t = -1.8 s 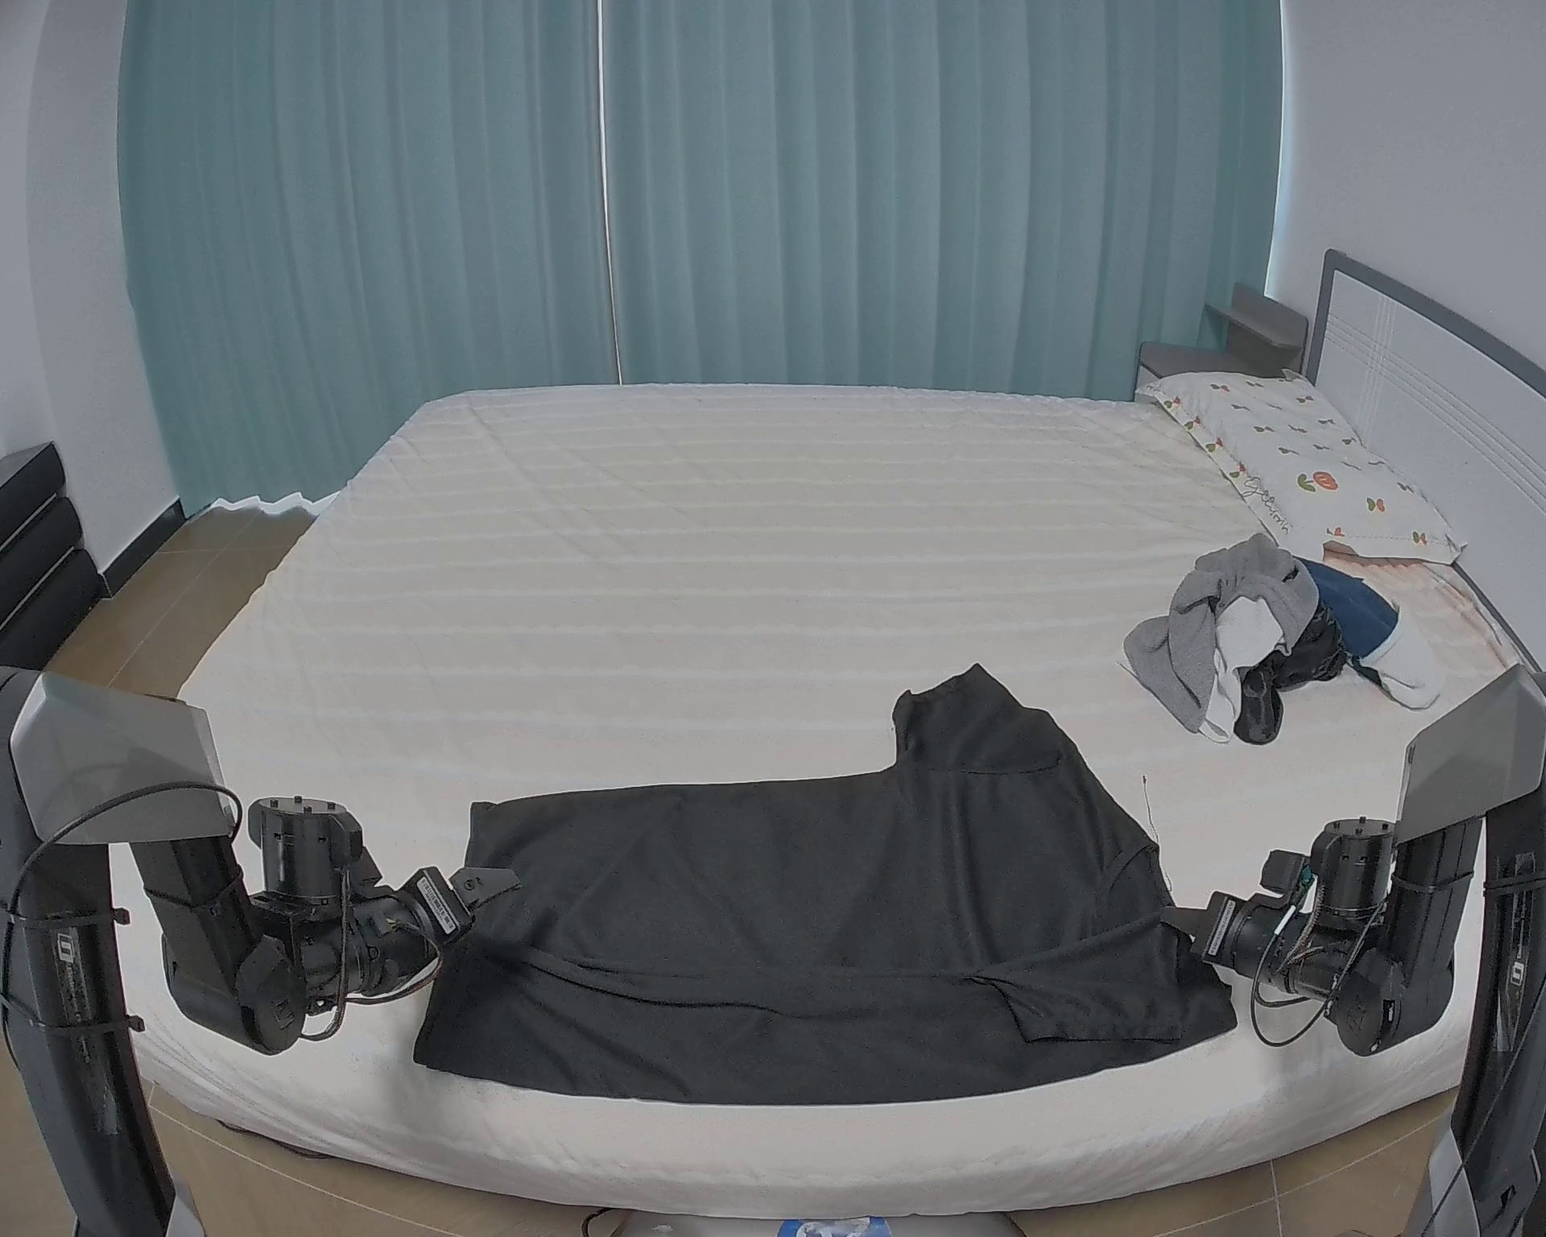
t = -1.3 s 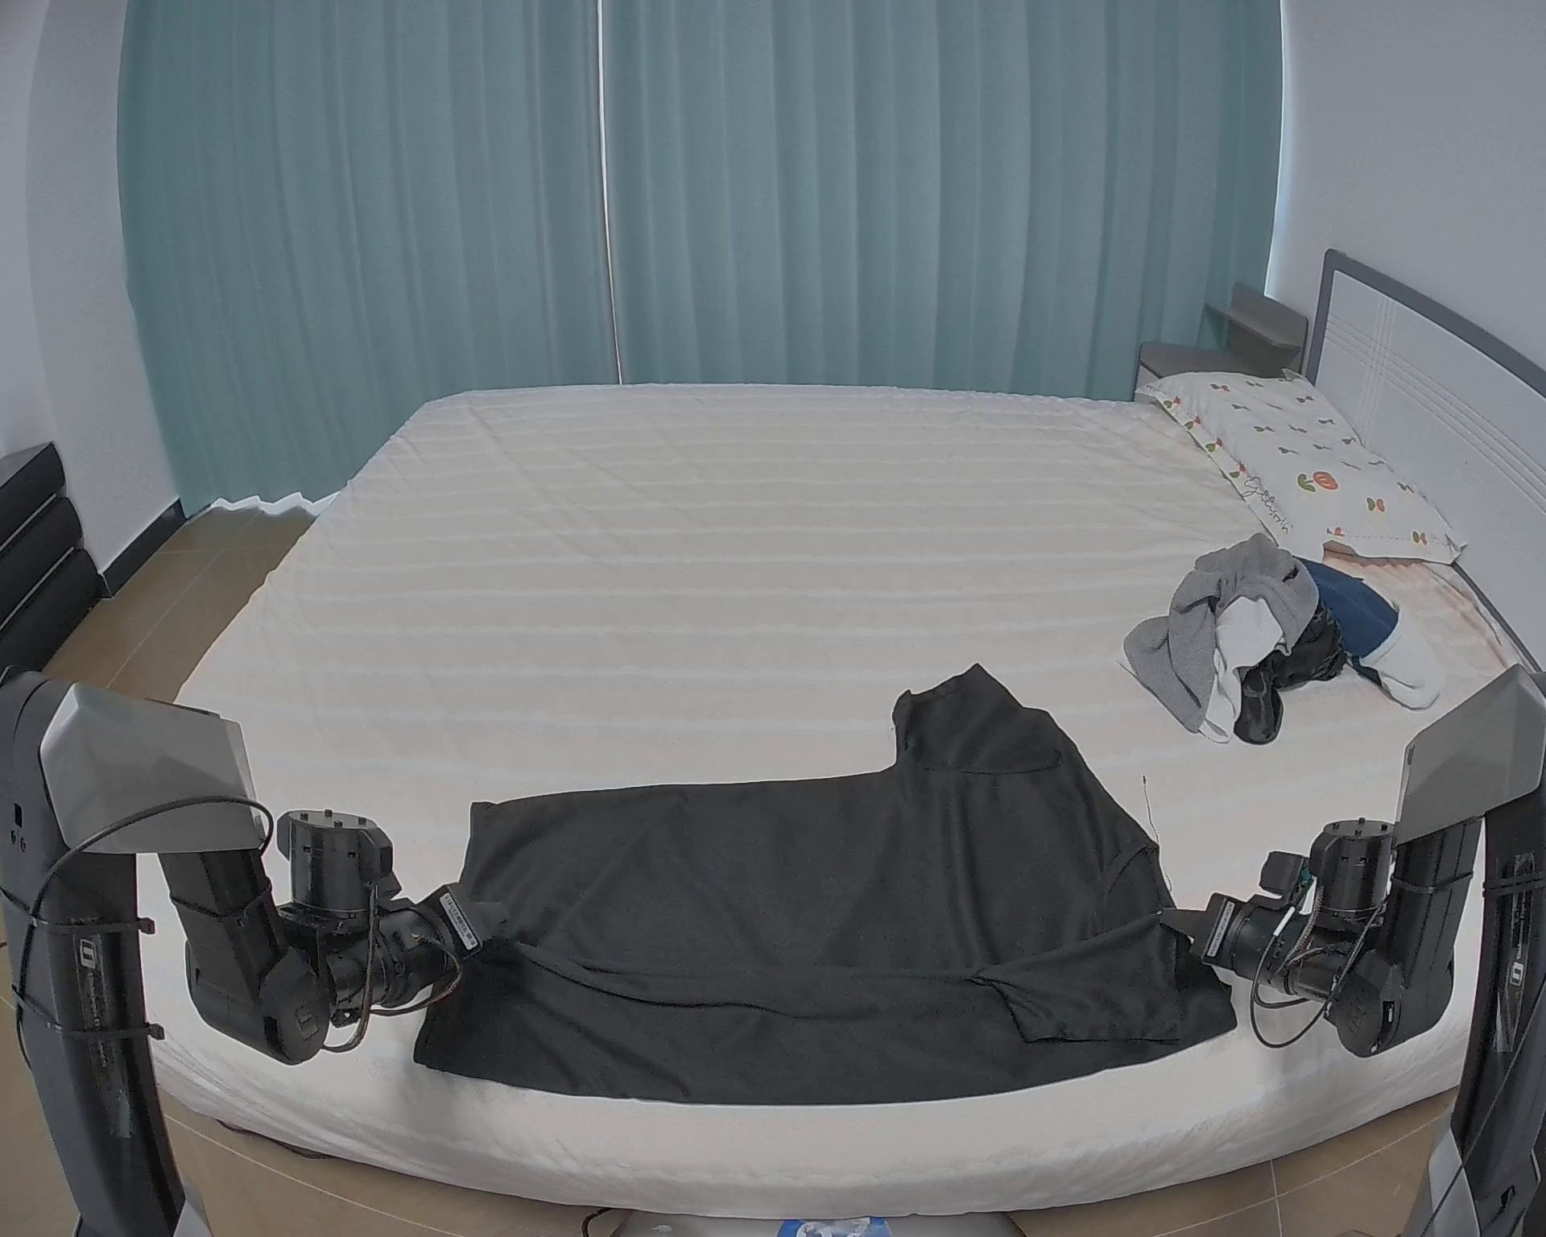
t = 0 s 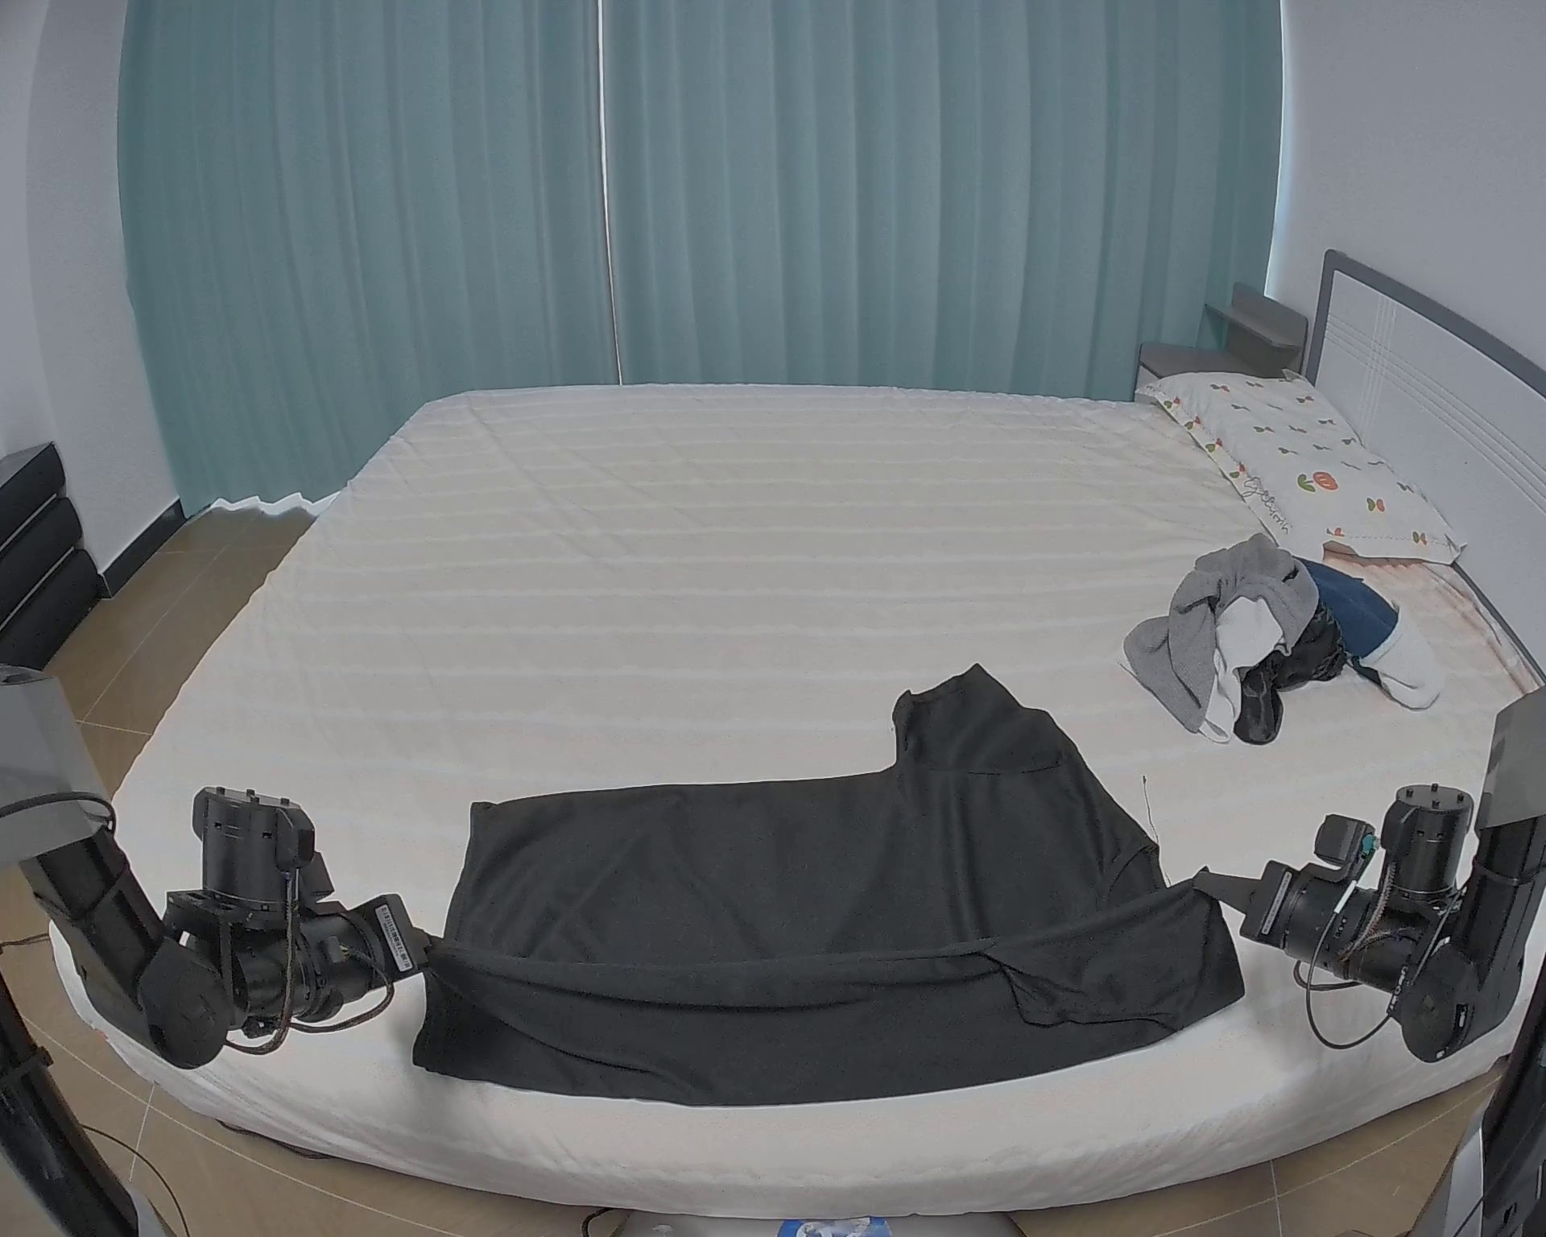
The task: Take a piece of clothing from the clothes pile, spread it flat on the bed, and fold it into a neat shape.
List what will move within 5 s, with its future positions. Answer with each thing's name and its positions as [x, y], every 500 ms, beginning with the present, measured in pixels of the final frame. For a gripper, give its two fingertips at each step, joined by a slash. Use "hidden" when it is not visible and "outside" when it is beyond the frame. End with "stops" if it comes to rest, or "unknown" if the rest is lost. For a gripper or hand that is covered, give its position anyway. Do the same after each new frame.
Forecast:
black T-shirt: [838, 918] [838, 917] [838, 916] [838, 914] [836, 913] [836, 913] [835, 913] [825, 914] [805, 930] [803, 941] [802, 942]
robot's left gripper: [418, 938]/[423, 935] [393, 960]/[398, 958] [395, 946]/[401, 944] [437, 919]/[442, 917] [452, 958]/[457, 956] [446, 968]/[470, 955] [421, 981]/[499, 926] [421, 969]/[496, 909] [406, 914]/[465, 838] [399, 863]/[453, 785] [406, 820]/[471, 765]
robot's right gripper: [1205, 868]/[1208, 869] [1240, 852]/[1243, 854] [1230, 863]/[1233, 864] [1203, 859]/[1206, 860] [1176, 874]/[1179, 876] [1149, 878]/[1179, 889] [1146, 842]/[1197, 887] [1152, 826]/[1200, 876] [1149, 831]/[1197, 881] [1141, 847]/[1190, 896] [1140, 852]/[1184, 907]

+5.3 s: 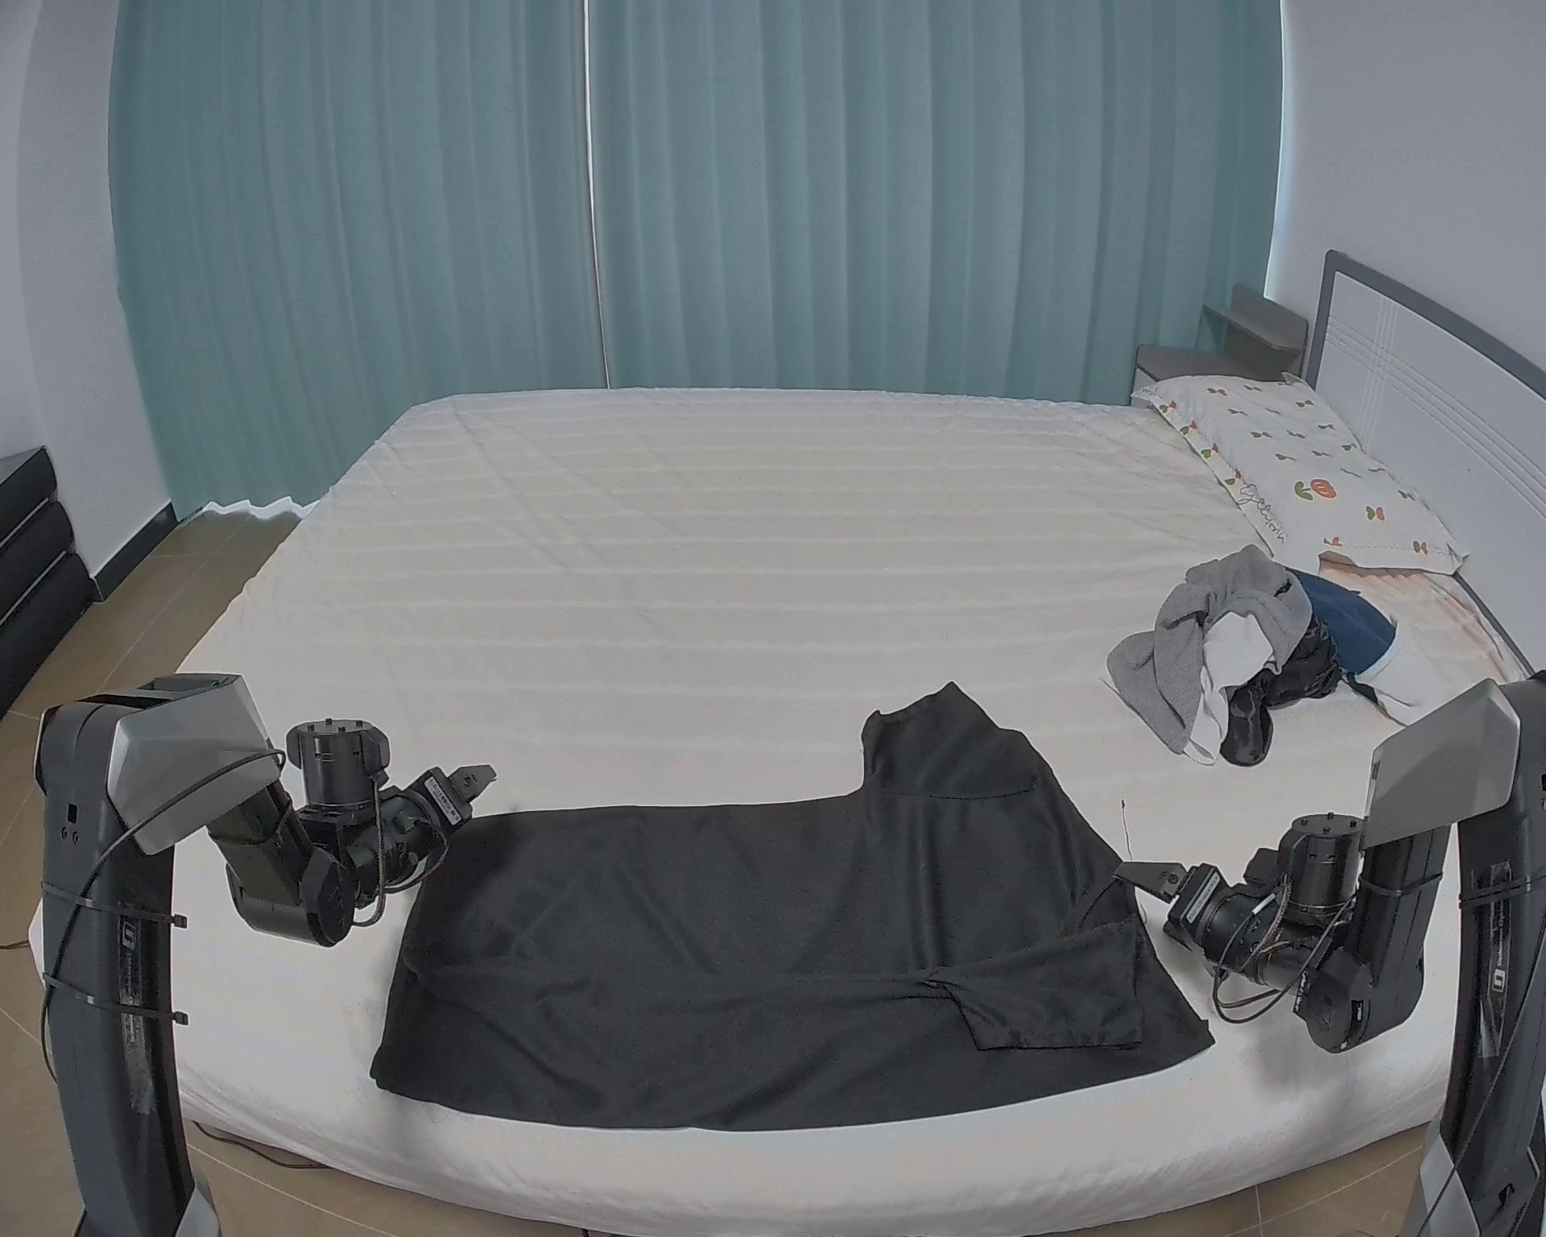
black T-shirt: [802, 942] [802, 942] [802, 942] [802, 942] [802, 942] [802, 942] [800, 935] [788, 930] [783, 933] [789, 953] [794, 978]
robot's left gripper: [424, 823]/[489, 771] [429, 830]/[492, 781] [449, 809]/[452, 806] [438, 799]/[441, 795] [437, 810]/[440, 806] [436, 812]/[439, 808] [418, 795]/[421, 791] [403, 781]/[406, 777] [391, 776]/[393, 772] [390, 799]/[393, 796] [391, 853]/[395, 850]
robot's right gripper: [1127, 860]/[1171, 916] [1124, 863]/[1168, 919] [1134, 825]/[1180, 880] [1089, 727]/[1146, 775] [1007, 722]/[1076, 755] [1028, 747]/[1041, 754] [1052, 716]/[1056, 718] [1069, 706]/[1072, 708] [1075, 723]/[1079, 725] [1094, 763]/[1097, 765] [1104, 861]/[1107, 861]

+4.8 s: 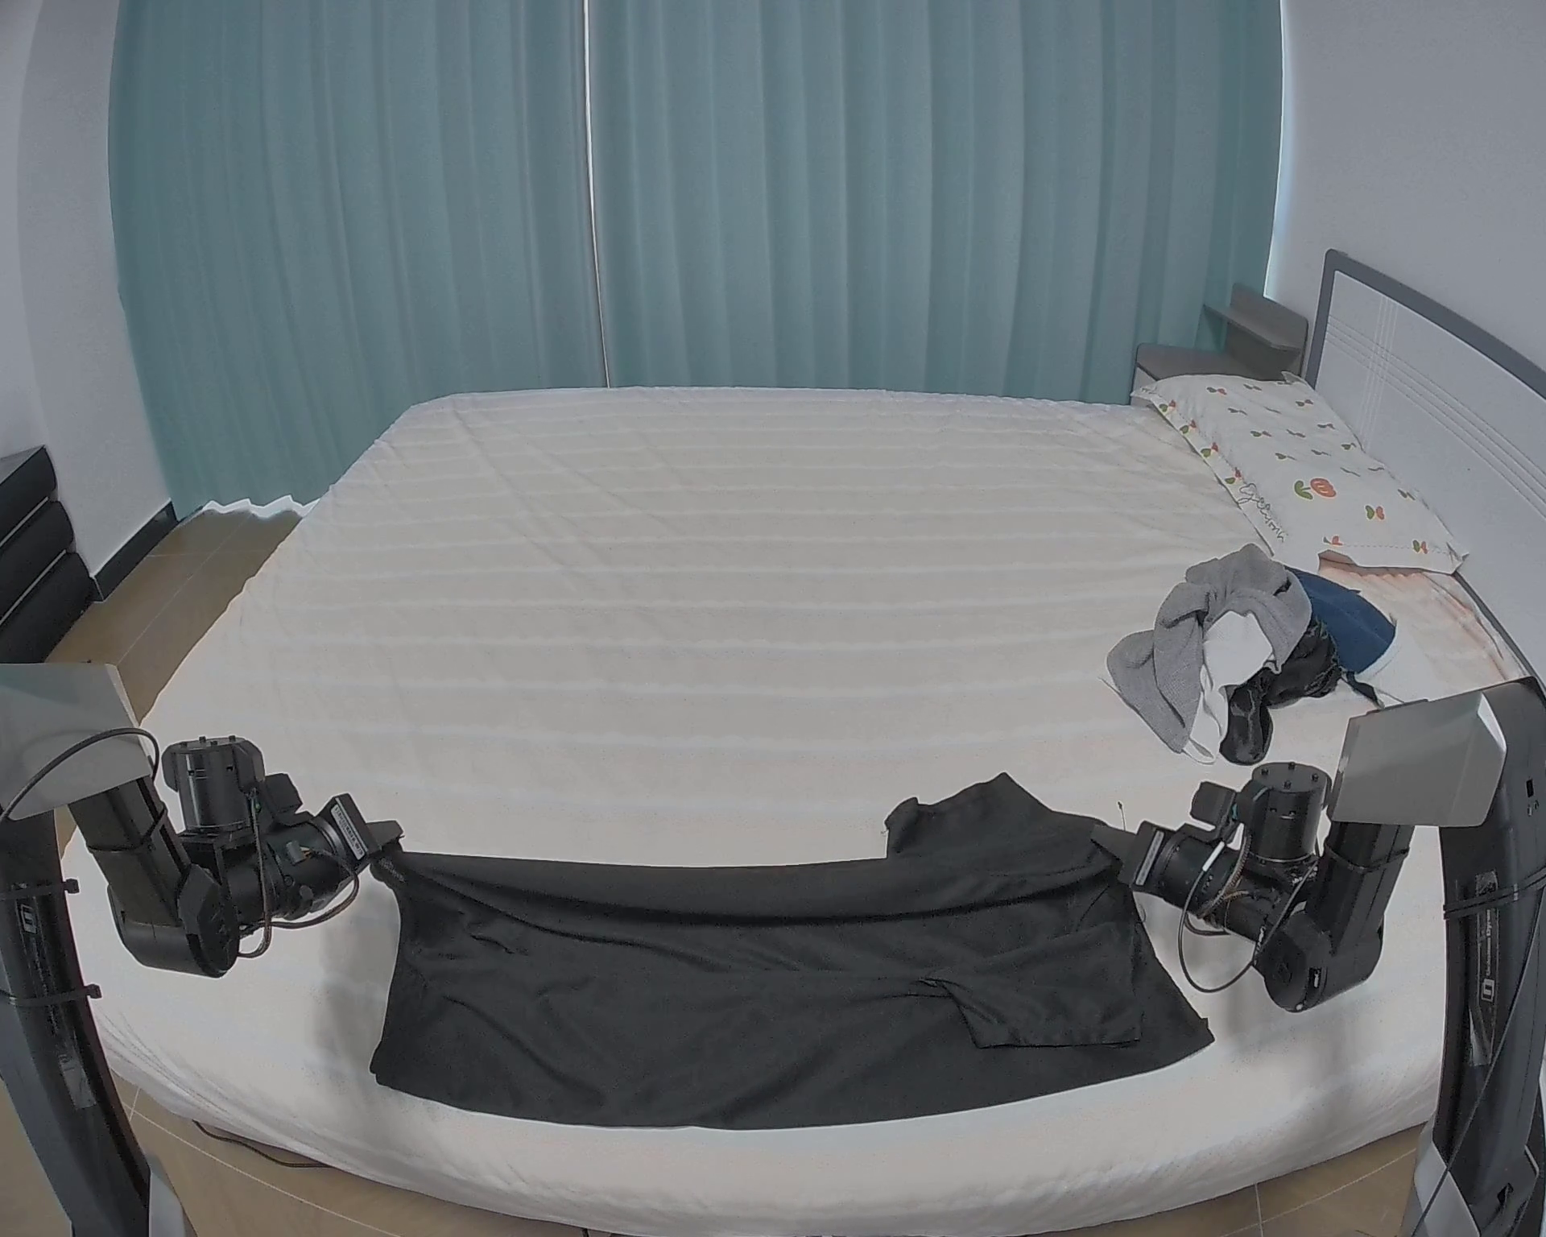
robot's left gripper: [395, 829]/[398, 826] [395, 893]/[399, 891] [365, 921]/[430, 900] [358, 891]/[407, 836] [383, 873]/[429, 809] [386, 876]/[434, 813] [387, 879]/[434, 816] [387, 879]/[435, 816] [388, 881]/[436, 819] [381, 910]/[443, 863] [409, 900]/[438, 881]
robot's right gripper: [1102, 818]/[1106, 819] [1107, 903]/[1111, 903] [1094, 888]/[1146, 905] [1070, 817]/[1129, 846] [1020, 830]/[1082, 857] [1057, 865]/[1069, 870] [1089, 875]/[1092, 876] [1106, 913]/[1109, 915] [1106, 917]/[1126, 926] [1115, 862]/[1165, 894] [1121, 846]/[1171, 885]

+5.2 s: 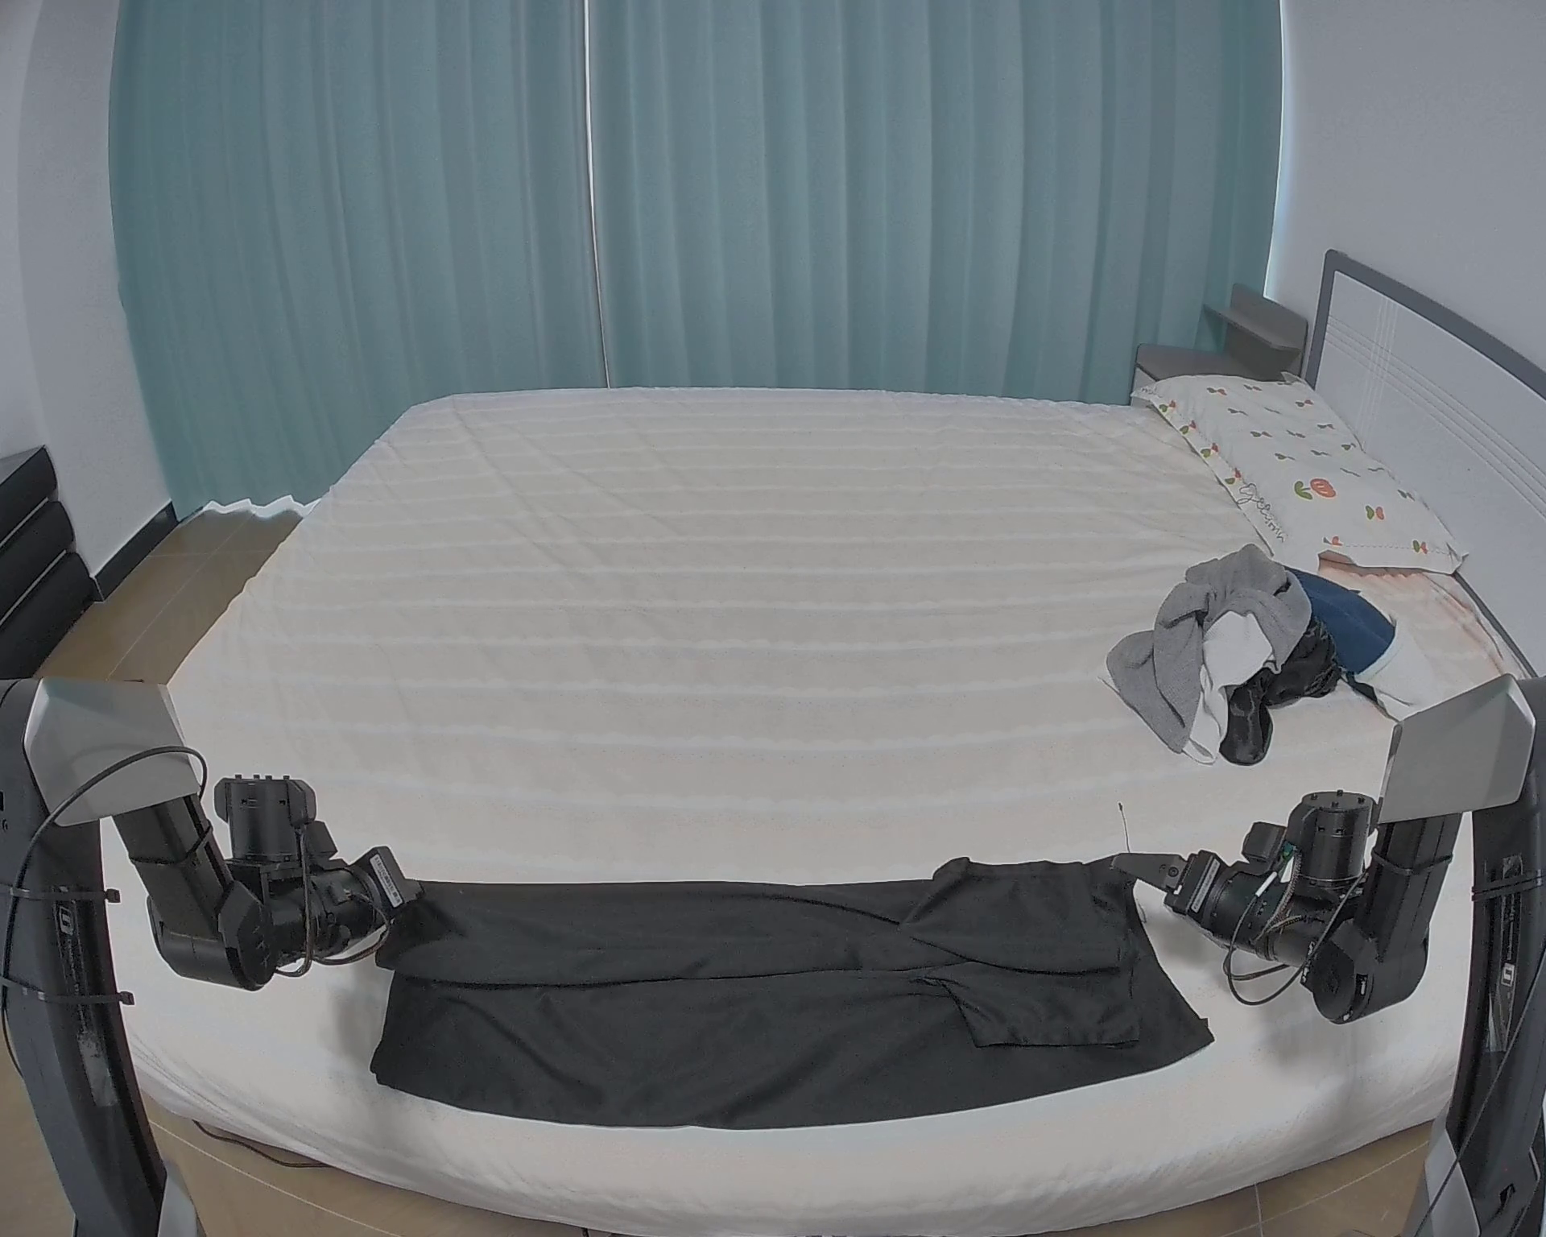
black T-shirt: [788, 993] [783, 988] [783, 988] [785, 986] [792, 977] [802, 962] [803, 961] [802, 954] [803, 922] [804, 908] [803, 907]
robot's left gripper: [413, 888]/[417, 885] [404, 865]/[407, 862] [406, 873]/[410, 870] [406, 873]/[410, 871] [403, 853]/[407, 850] [415, 845]/[418, 842] [396, 871]/[451, 819] [374, 868]/[427, 806] [378, 983]/[435, 917] [400, 975]/[469, 916] [427, 970]/[432, 966]
robot's right gripper: [1122, 850]/[1171, 889] [1115, 849]/[1161, 892] [1103, 838]/[1151, 883] [1118, 857]/[1122, 860] [1143, 828]/[1146, 831] [1149, 816]/[1152, 820] [1128, 796]/[1169, 847] [1144, 802]/[1190, 858] [1143, 854]/[1182, 928] [1133, 891]/[1175, 962] [1136, 898]/[1181, 968]

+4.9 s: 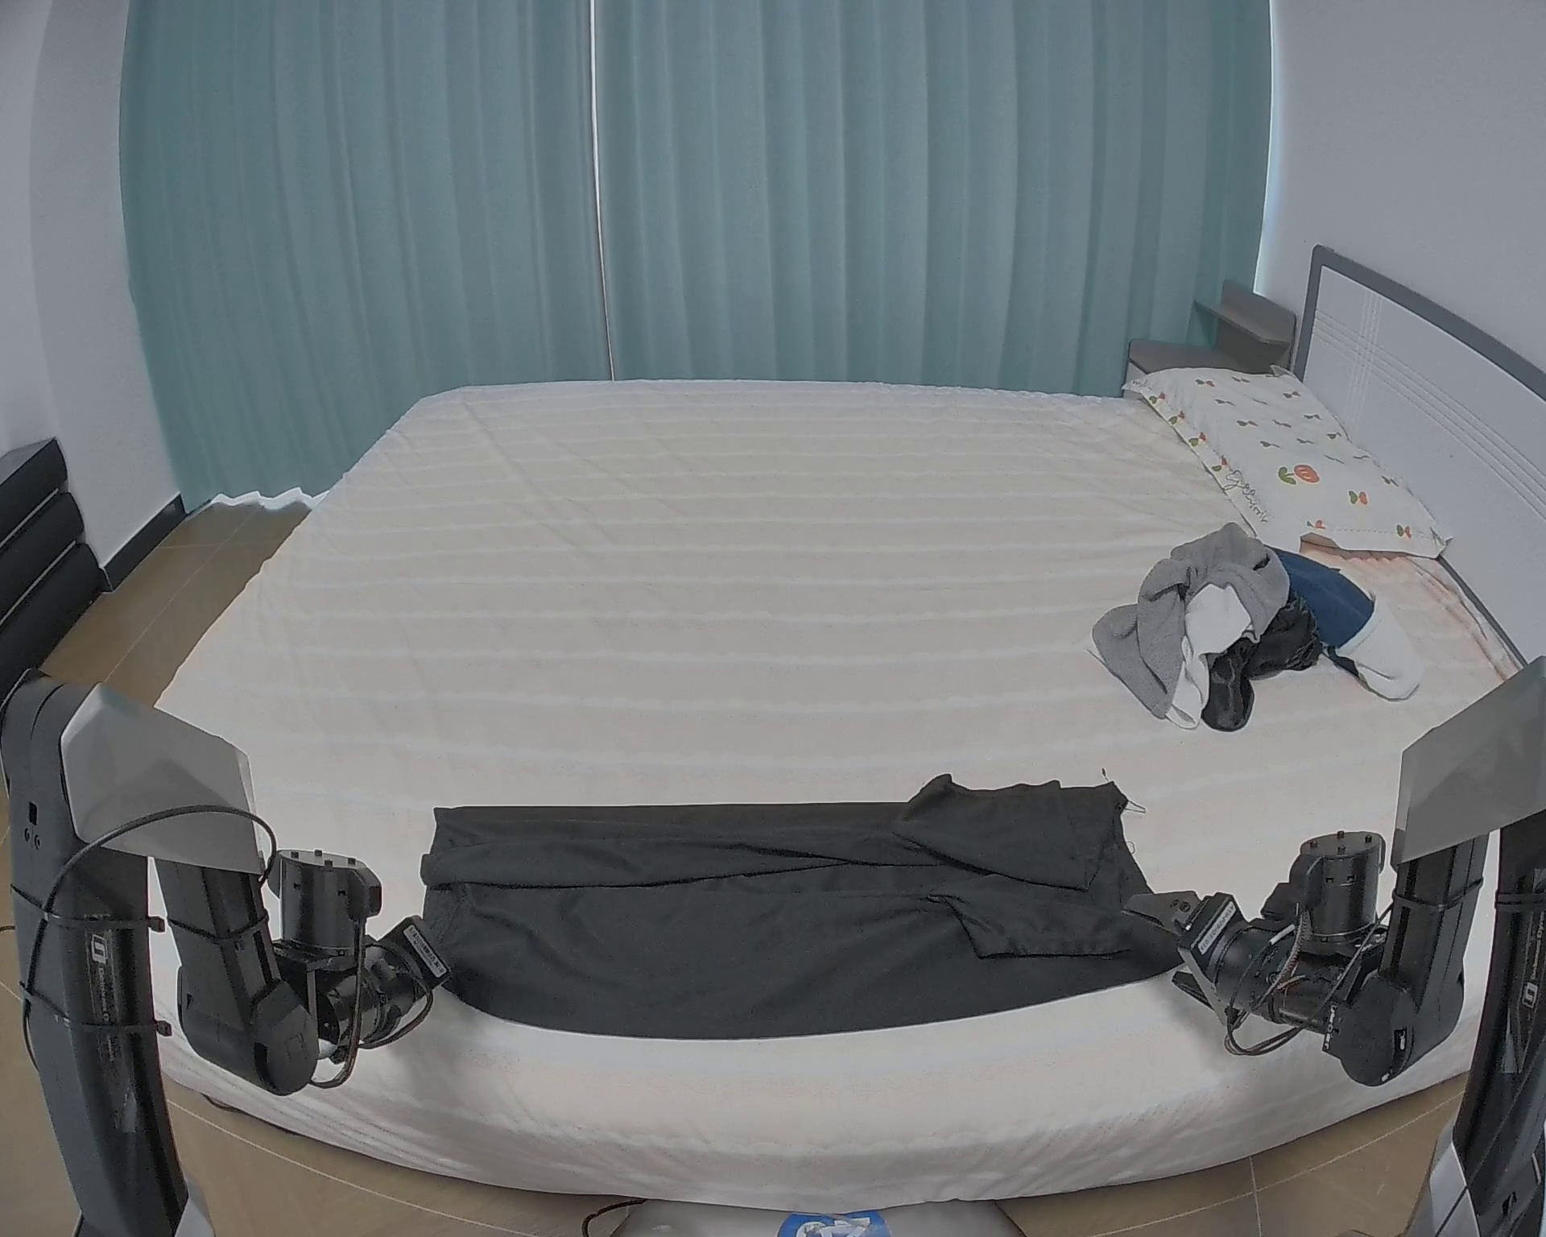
robot's left gripper: [429, 958]/[435, 953] [403, 971]/[408, 967] [403, 975]/[407, 971] [389, 968]/[393, 964] [384, 991]/[389, 987] [362, 1016]/[430, 961] [372, 977]/[412, 894] [376, 967]/[414, 883] stops
robot's right gripper: [1135, 895]/[1179, 966] [1135, 911]/[1183, 980] [1131, 913]/[1166, 960] [1159, 970]/[1162, 973] [1160, 1003]/[1167, 1008] [1140, 917]/[1204, 969] [1079, 941]/[1140, 998] [1041, 935]/[1100, 988] [1080, 977]/[1083, 980] [1075, 975]/[1103, 1002] [1086, 831]/[1143, 893]

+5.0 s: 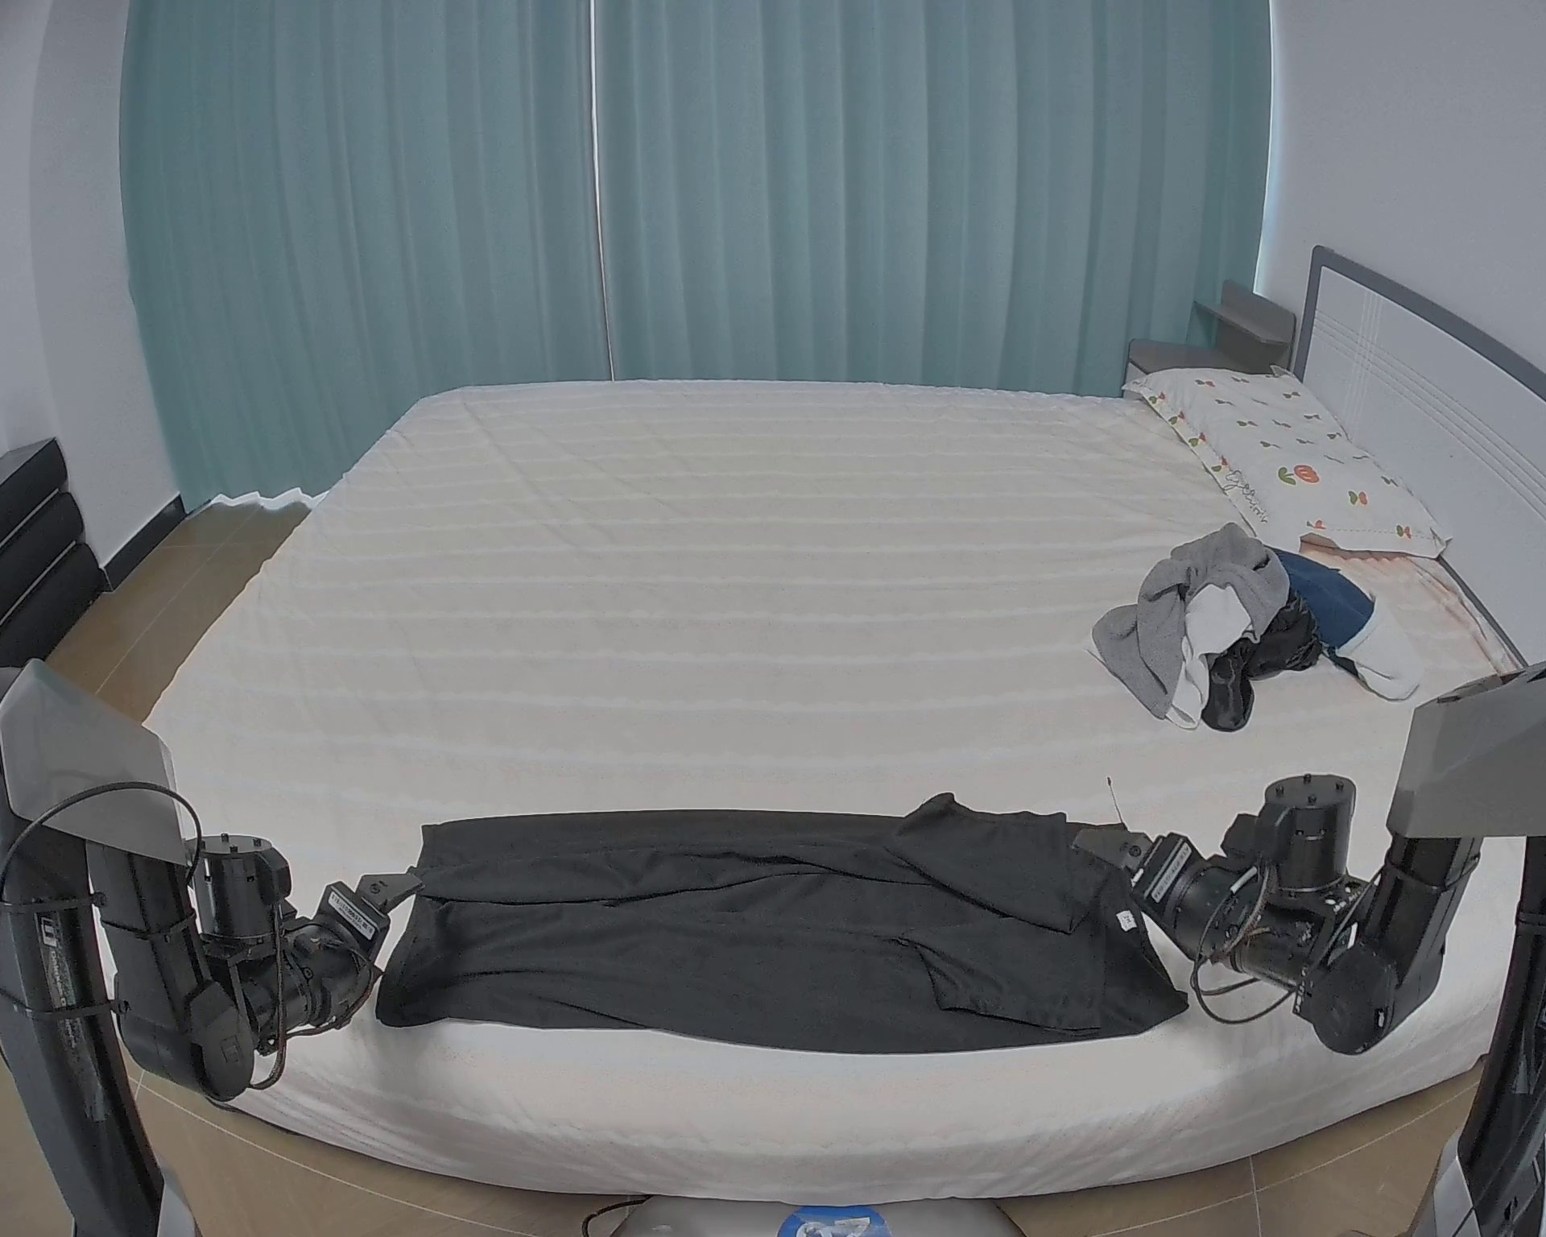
robot's left gripper: [377, 966]/[415, 882] [380, 966]/[419, 884] [383, 969]/[424, 887] [383, 969]/[424, 888] [383, 969]/[424, 888] [381, 960]/[422, 878] [392, 900]/[439, 821] [402, 885]/[458, 818] [417, 876]/[421, 872] [390, 906]/[442, 844] [372, 894]/[423, 821]
robot's right gripper: [1086, 831]/[1143, 893] [1036, 825]/[1097, 884] [1020, 873]/[1086, 928] [1067, 892]/[1072, 896] [1095, 884]/[1098, 887] [1088, 870]/[1112, 894] [1065, 848]/[1125, 910] [1062, 853]/[1122, 914] [1063, 857]/[1123, 918] [1074, 841]/[1132, 904] [1133, 780]/[1182, 852]

